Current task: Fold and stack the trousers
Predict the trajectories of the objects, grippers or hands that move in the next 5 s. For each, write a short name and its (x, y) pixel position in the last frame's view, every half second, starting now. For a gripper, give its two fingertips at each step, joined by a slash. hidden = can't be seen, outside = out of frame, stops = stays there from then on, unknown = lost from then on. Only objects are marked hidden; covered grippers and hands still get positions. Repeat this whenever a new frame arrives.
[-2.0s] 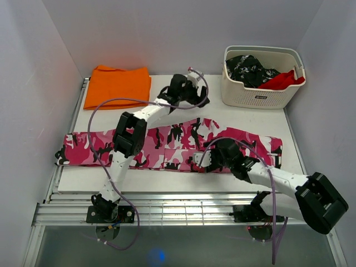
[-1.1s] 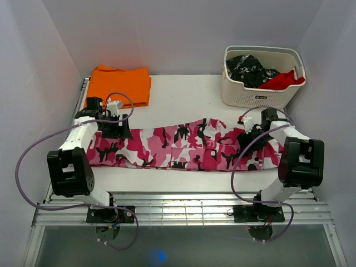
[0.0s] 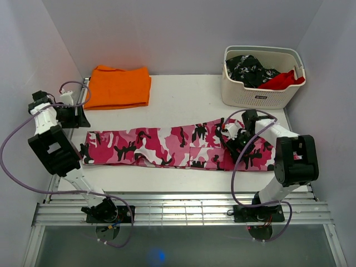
robot's left gripper: (80, 126)/(91, 125) (85, 131)/(92, 130) (91, 134)/(92, 133) (90, 131)/(90, 131) (86, 128)/(89, 128) (79, 140)/(85, 138) (83, 156)/(92, 146) (81, 157)/(91, 146) (82, 160)/(90, 147) (82, 161)/(90, 148) (85, 163)/(92, 150)
robot's right gripper: (235, 163)/(242, 156) (235, 163)/(242, 156) (235, 163)/(242, 156) (236, 163)/(242, 157) (236, 163)/(242, 156) (223, 156)/(227, 149) (177, 157)/(178, 150) (162, 155)/(164, 147) (149, 163)/(150, 153) (146, 161)/(147, 155) (146, 156)/(147, 155)

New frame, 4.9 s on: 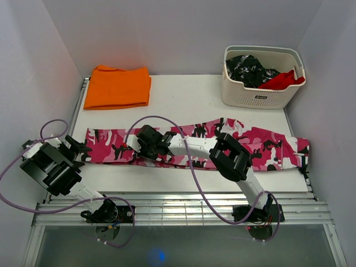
pink camouflage trousers: (200, 148) (200, 148) (200, 148) (200, 148) (200, 148) (200, 148) (190, 146) (184, 144) (195, 144) (203, 145) (206, 146)
robot's left gripper: (84, 162)/(91, 149) (88, 163)/(93, 149) (86, 161)/(91, 147) (82, 163)/(88, 149) (82, 155)/(93, 148) (85, 152)/(89, 151) (73, 144)/(73, 144) (76, 119)/(76, 119) (135, 113)/(135, 113) (177, 130)/(177, 130) (186, 143)/(187, 143)
robot's right gripper: (146, 156)/(147, 156) (146, 154)/(146, 153) (146, 154)/(146, 153) (150, 162)/(151, 158) (152, 154)/(156, 140) (206, 146)/(213, 139) (236, 147)/(244, 142) (244, 152)/(252, 148) (244, 158)/(251, 155) stops

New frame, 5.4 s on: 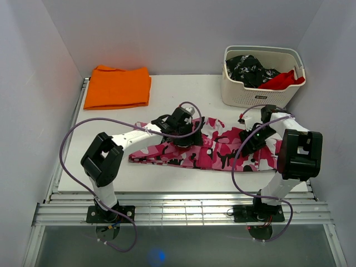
robot's left gripper: (187, 144)/(202, 145) (174, 116)/(187, 116) (142, 135)/(154, 130) (151, 138)/(158, 140) (182, 149)/(187, 155) (182, 154)/(186, 162) (150, 141)/(157, 144) (144, 145)/(153, 147) (130, 143)/(141, 141) (130, 146)/(139, 143) (137, 143)/(139, 142)
robot's right gripper: (242, 156)/(249, 153) (219, 142)/(225, 136) (194, 139)/(200, 132) (192, 136)/(199, 133) (196, 136)/(206, 134) (191, 138)/(199, 138) (190, 138)/(191, 138) (193, 140)/(193, 140) (198, 140)/(198, 140) (199, 142)/(200, 142) (198, 139)/(207, 138)

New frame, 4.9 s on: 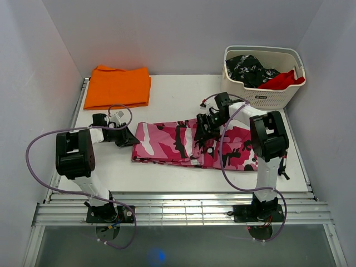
pink camouflage trousers: (209, 145) (209, 145) (197, 143) (173, 136) (167, 134) (177, 135) (187, 136) (189, 137) (193, 138) (195, 137) (198, 137)
robot's left gripper: (137, 143)/(139, 142) (137, 143)/(137, 143) (126, 143)/(126, 143) (108, 124)/(108, 124) (111, 116)/(111, 116) (128, 111)/(128, 111) (171, 111)/(171, 111) (200, 125)/(200, 125) (216, 133)/(216, 133) (223, 135)/(223, 135) (232, 131)/(232, 131)
robot's right gripper: (195, 140)/(204, 140) (192, 140)/(198, 136) (181, 155)/(186, 152) (193, 134)/(199, 129) (231, 140)/(243, 141) (233, 142)/(239, 143) (234, 145)/(234, 145) (233, 146)/(233, 146) (232, 147)/(232, 147) stops

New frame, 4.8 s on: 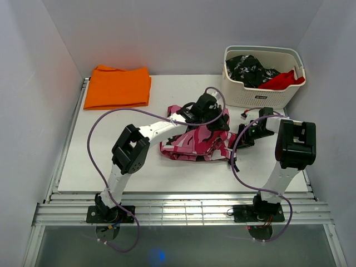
robot's left gripper: (229, 130)/(229, 130) (232, 135)/(232, 135) (231, 140)/(231, 140) (232, 141)/(232, 141) (228, 144)/(234, 143) (228, 145)/(240, 142) (226, 145)/(237, 142) (223, 147)/(235, 145) (222, 143)/(233, 145) (217, 134)/(229, 136) (178, 121)/(192, 122)
robot's right gripper: (231, 148)/(231, 148) (231, 148)/(231, 148) (230, 148)/(230, 148) (230, 148)/(230, 148) (232, 149)/(233, 149) (236, 138)/(236, 138) (236, 138)/(237, 138) (234, 131)/(237, 134) (227, 134)/(232, 137) (228, 134)/(231, 136) (225, 129)/(225, 129)

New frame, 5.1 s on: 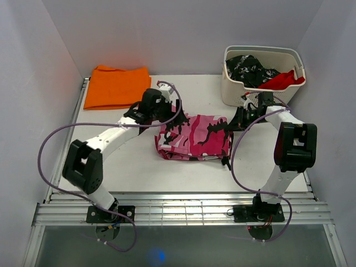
robot's left gripper: (171, 116)/(186, 119) (144, 137)/(156, 150) (141, 138)/(155, 150) (145, 143)/(157, 156) (157, 145)/(167, 161) (172, 173)/(172, 179) (176, 162)/(176, 162) (175, 158)/(175, 158) (176, 154)/(176, 154) stops

